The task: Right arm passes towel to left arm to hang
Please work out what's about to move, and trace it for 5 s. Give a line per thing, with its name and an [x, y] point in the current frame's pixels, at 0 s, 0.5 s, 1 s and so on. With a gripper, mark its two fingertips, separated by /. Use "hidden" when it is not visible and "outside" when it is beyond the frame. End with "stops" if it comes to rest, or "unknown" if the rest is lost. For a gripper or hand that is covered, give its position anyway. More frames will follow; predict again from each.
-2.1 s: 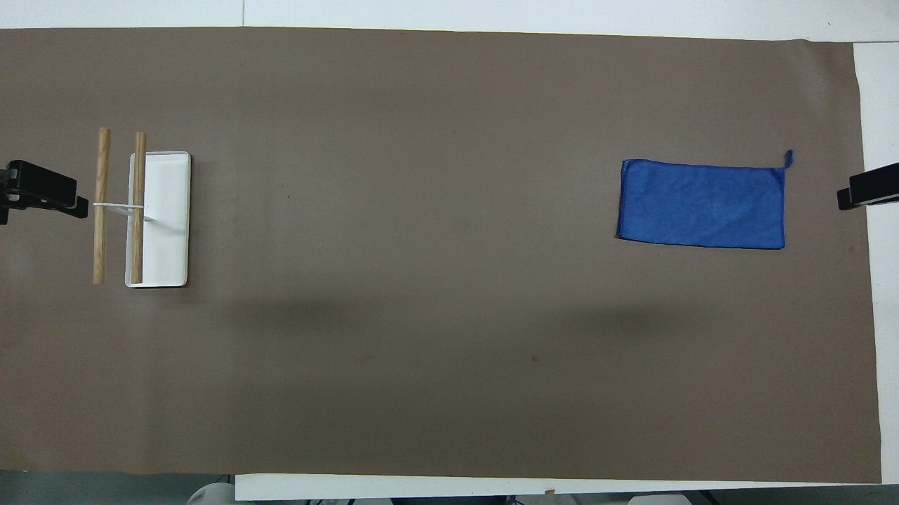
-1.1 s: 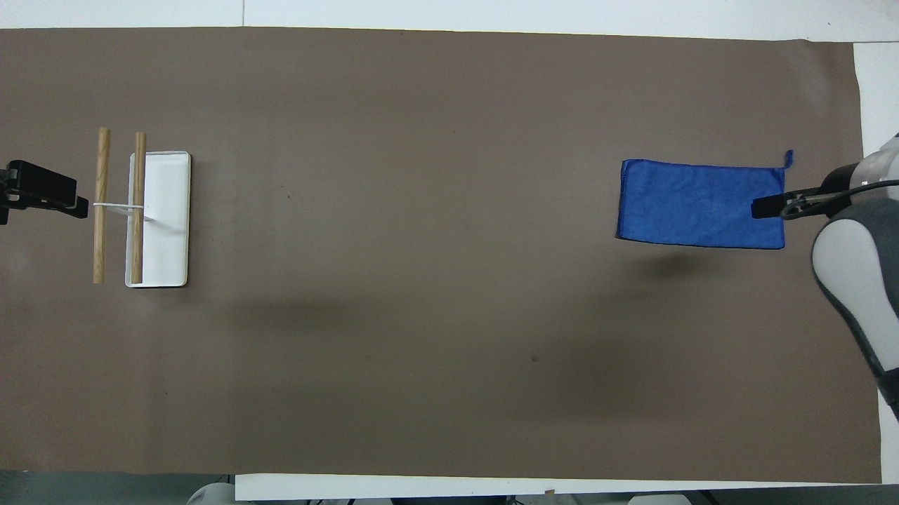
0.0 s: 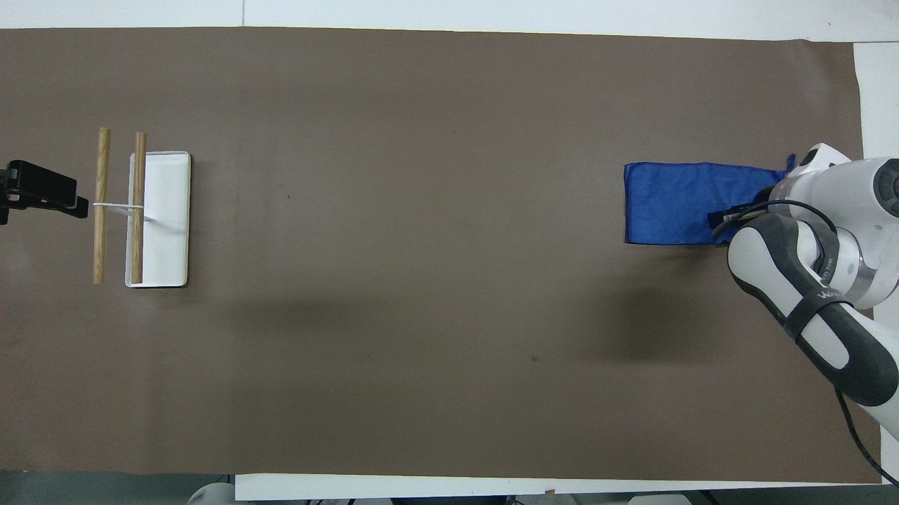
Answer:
blue towel: [705, 205] [695, 207] [630, 220] [495, 234] [376, 236] [317, 238] [319, 238] [319, 238] [318, 238] [317, 238] [309, 233]
robot's left gripper: [78, 209]/[3, 216] [78, 209]/[3, 216] [78, 209]/[3, 216] [78, 209]/[3, 216] [79, 209]/[5, 216] [149, 184]/[101, 238] [203, 216]/[193, 284] [257, 219]/[265, 283] [285, 216]/[295, 272] [295, 230]/[297, 240] [295, 232]/[295, 234]
robot's right gripper: [743, 211]/[713, 217] [720, 214]/[717, 215] [673, 219]/[670, 218] [508, 225]/[505, 223] [383, 212]/[381, 208] [342, 222]/[341, 217] [343, 221]/[341, 217] [343, 221]/[341, 217] [343, 221]/[341, 217] [343, 222]/[341, 217] [346, 231]/[338, 208]

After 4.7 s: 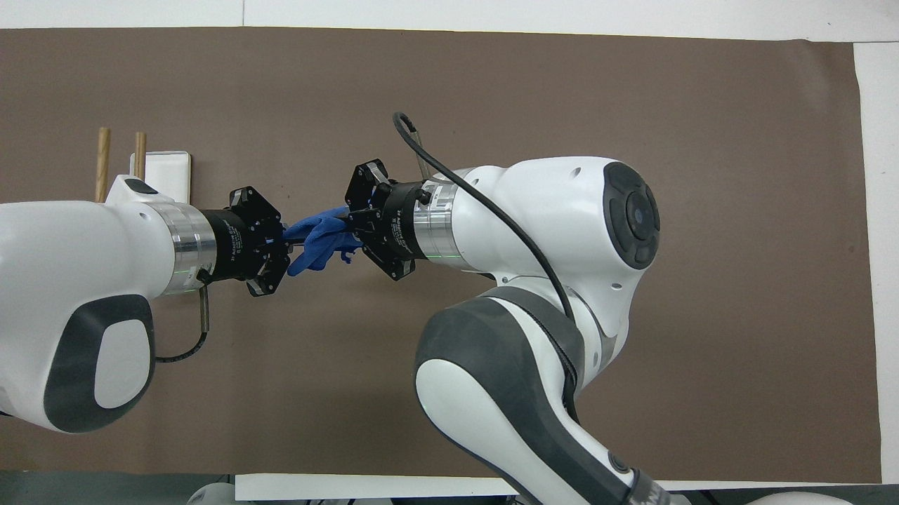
blue towel: [317, 238] [303, 228] [260, 215] [212, 204] [181, 185] [135, 159] [106, 158] [107, 170] [115, 181] [127, 188] [135, 190]
robot's left gripper: [296, 234]/[296, 236] [293, 225]/[293, 227] [237, 192]/[237, 194] [175, 179]/[175, 181] [125, 164]/[125, 166] [66, 122]/[66, 124] [34, 122]/[34, 124] [19, 136]/[19, 138] [42, 160]/[42, 163] [23, 171]/[23, 178] outside
robot's right gripper: [343, 222]/[341, 217] [355, 240]/[336, 195] [492, 186]/[446, 152] [686, 177]/[629, 175] [852, 189]/[785, 189] [862, 209]/[793, 204] [856, 229]/[787, 224] stops

